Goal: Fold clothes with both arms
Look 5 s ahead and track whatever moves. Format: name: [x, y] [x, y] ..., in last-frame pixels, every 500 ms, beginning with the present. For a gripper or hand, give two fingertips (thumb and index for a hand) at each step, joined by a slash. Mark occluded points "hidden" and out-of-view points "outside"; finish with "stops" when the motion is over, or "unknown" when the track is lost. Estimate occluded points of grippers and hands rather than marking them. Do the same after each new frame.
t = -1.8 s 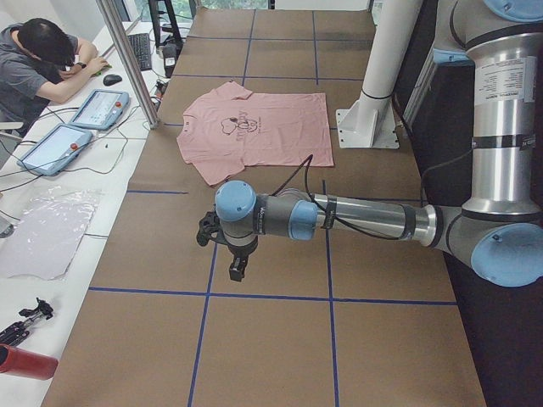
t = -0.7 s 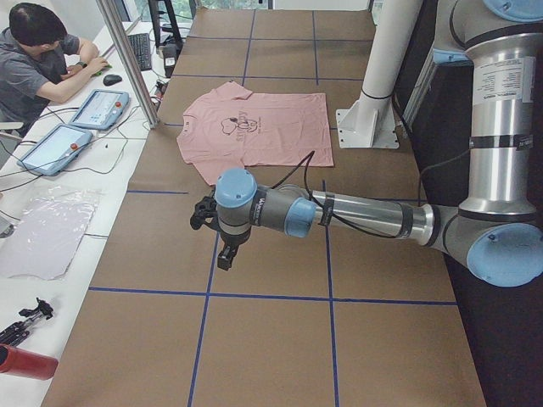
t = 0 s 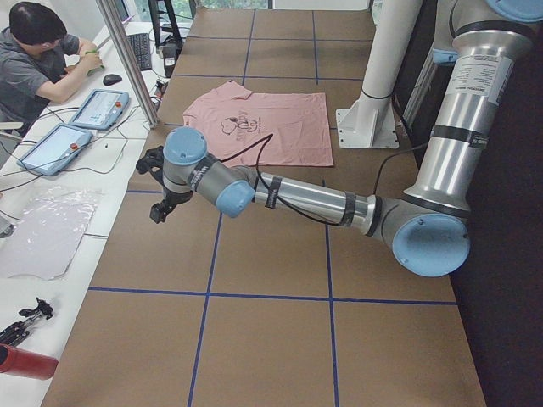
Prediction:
robot's left gripper: [163, 219]/[186, 199] [161, 194]/[184, 177] [175, 188]/[196, 172] stops
robot's right gripper: outside [227, 15]/[225, 9] [216, 52]/[217, 44] [218, 72]/[221, 65] [224, 79]/[226, 73] [229, 83]/[230, 78] [230, 83]/[231, 79] [230, 81]/[230, 81] [224, 80]/[224, 80] [221, 89]/[221, 89] [221, 95]/[221, 95]

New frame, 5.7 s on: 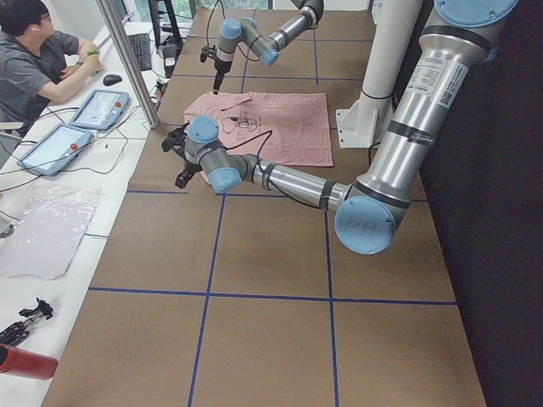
robot's left gripper: [183, 186]/[199, 169] [201, 179]/[208, 164] [208, 181]/[211, 172] [208, 184]/[211, 176] [209, 187]/[212, 179] [210, 186]/[211, 181] [211, 174]/[211, 174] [218, 150]/[218, 150] [225, 136]/[225, 136] [224, 139]/[225, 133] [229, 134]/[233, 120]
robot's right gripper: [215, 94]/[219, 84] [222, 66]/[222, 57] [225, 59]/[225, 51] [225, 59]/[225, 51] [226, 59]/[225, 51] [226, 59]/[225, 50] [226, 58]/[226, 50] [227, 58]/[226, 50] [227, 59]/[227, 50] [228, 60]/[227, 52] [239, 69]/[240, 61]

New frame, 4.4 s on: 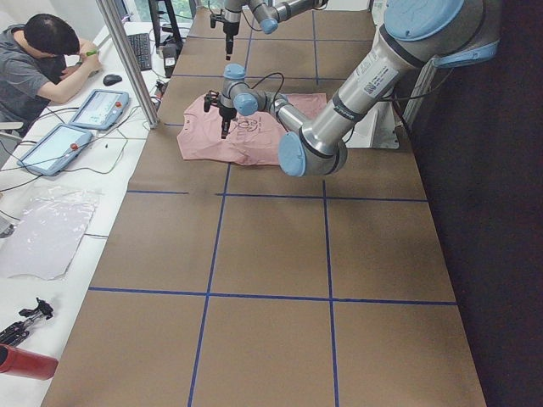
robot's left gripper: [224, 139]/[224, 135] [227, 135]/[230, 121] [248, 133]/[252, 117] [286, 133]/[287, 116] [320, 151]/[318, 140] [329, 164]/[326, 154] [329, 168]/[326, 158] [329, 166]/[327, 162] [328, 164]/[328, 162] stops
robot's right gripper: [227, 60]/[227, 51] [234, 66]/[235, 58] [271, 78]/[272, 71] [305, 85]/[308, 78] [315, 87]/[317, 81] [316, 88]/[318, 82] [316, 88]/[318, 82] [315, 88]/[318, 82] [316, 88]/[318, 82] [318, 90]/[321, 85] [320, 93]/[323, 88]

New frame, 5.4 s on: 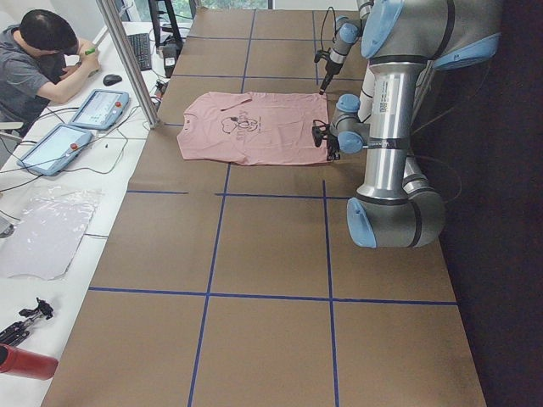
pink printed T-shirt: [255, 129] [255, 129] [255, 129] [256, 127] [256, 126] [265, 126] [261, 129] [254, 132] [250, 133] stops
green plastic tool: [90, 53] [90, 53] [91, 55] [95, 62] [98, 68] stops
human hand on the left: [90, 53]/[98, 53] [90, 53]/[98, 53] [91, 54]/[99, 55] [95, 58]/[102, 60] [98, 61]/[105, 65] [99, 62]/[106, 65] [68, 56]/[76, 55] [39, 51]/[48, 47] [41, 53]/[51, 49] stops
human hand on the right: [65, 70]/[61, 75] [65, 70]/[61, 75] [65, 70]/[61, 76] [62, 72]/[60, 79] [60, 75]/[59, 81] [59, 75]/[58, 81] [58, 79]/[58, 86] stops
robot's left gripper: [328, 160]/[328, 160] [328, 160]/[328, 159] [328, 160]/[328, 159] [328, 159]/[328, 158] [334, 140]/[334, 140] [340, 99]/[340, 98] [313, 107]/[313, 106] [273, 122]/[273, 121] [245, 133]/[245, 133] [223, 155]/[223, 155] [211, 173]/[213, 165]
robot's right gripper: [320, 94]/[323, 89] [320, 95]/[323, 90] [321, 95]/[323, 92] [321, 95]/[321, 94] [318, 83]/[318, 83] [321, 56]/[321, 56] [305, 52]/[305, 52] [265, 61]/[265, 61] [241, 67]/[241, 67] [222, 84]/[222, 84] [213, 93]/[215, 89]

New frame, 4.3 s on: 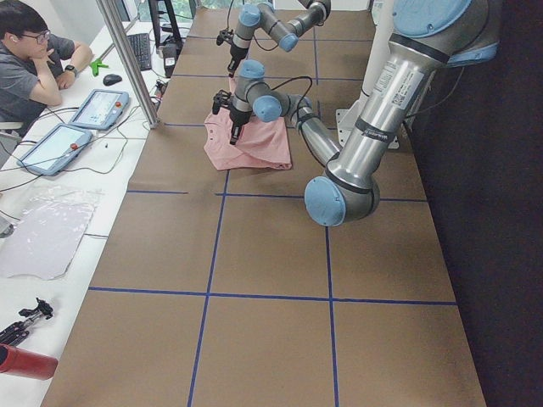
pink printed T-shirt: [247, 133] [246, 133] [245, 134] [244, 134] [243, 134] [243, 134] [243, 134] [243, 134] [235, 141] [225, 149] [216, 158]
robot's left gripper: [233, 144]/[233, 143] [214, 168]/[215, 166] [209, 173]/[214, 161] [219, 168]/[225, 152] [259, 170]/[261, 153] [279, 170]/[278, 159] [282, 169]/[281, 161] [282, 165]/[282, 165] [262, 174]/[262, 174] [208, 184]/[208, 184] [168, 190]/[169, 190]
robot's right gripper: [231, 76]/[231, 76] [216, 90]/[216, 90] [210, 94]/[215, 86] [214, 85]/[217, 75] [218, 79]/[221, 70] [219, 78]/[221, 69] [219, 78]/[221, 69] [219, 79]/[221, 69] [221, 80]/[223, 71] stops

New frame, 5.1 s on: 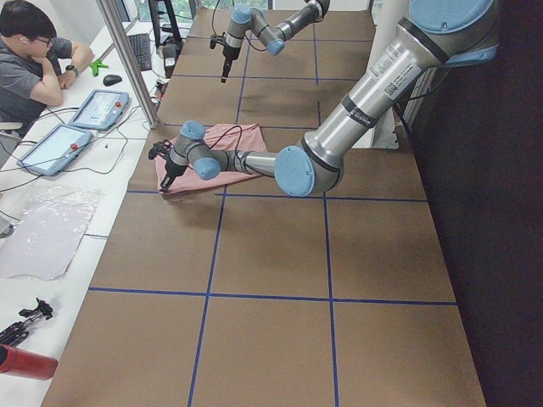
pink printed T-shirt: [214, 159] [212, 162] [211, 164] [211, 164] [211, 164] [211, 164] [211, 164] [211, 164] [212, 163] [219, 157] [226, 151]
human hand on the left: [37, 56]/[46, 53] [40, 53]/[48, 49] [49, 55]/[57, 52] [64, 62]/[73, 59] [75, 66]/[84, 64] stops
human hand on the right: [59, 81]/[62, 89] [59, 81]/[63, 88] [62, 77]/[64, 84] [67, 71]/[66, 77] [70, 67]/[68, 72] [70, 66]/[68, 71] [70, 66]/[68, 71] [70, 66]/[68, 71] [70, 66]/[68, 71] [70, 66]/[67, 69] [70, 65]/[66, 67]
robot's left gripper: [164, 192]/[164, 192] [154, 202]/[161, 195] [154, 199]/[167, 185] [155, 195]/[168, 181] [157, 195]/[170, 181] [160, 196]/[172, 182] stops
robot's right gripper: [223, 82]/[225, 73] [225, 87]/[229, 79] [226, 106]/[231, 101] [232, 122]/[239, 115] [240, 130]/[247, 122] [243, 135]/[250, 126] [244, 136]/[251, 129] [246, 135]/[249, 132] [247, 135]/[249, 133] [247, 132]/[248, 132] [255, 121]/[255, 121]

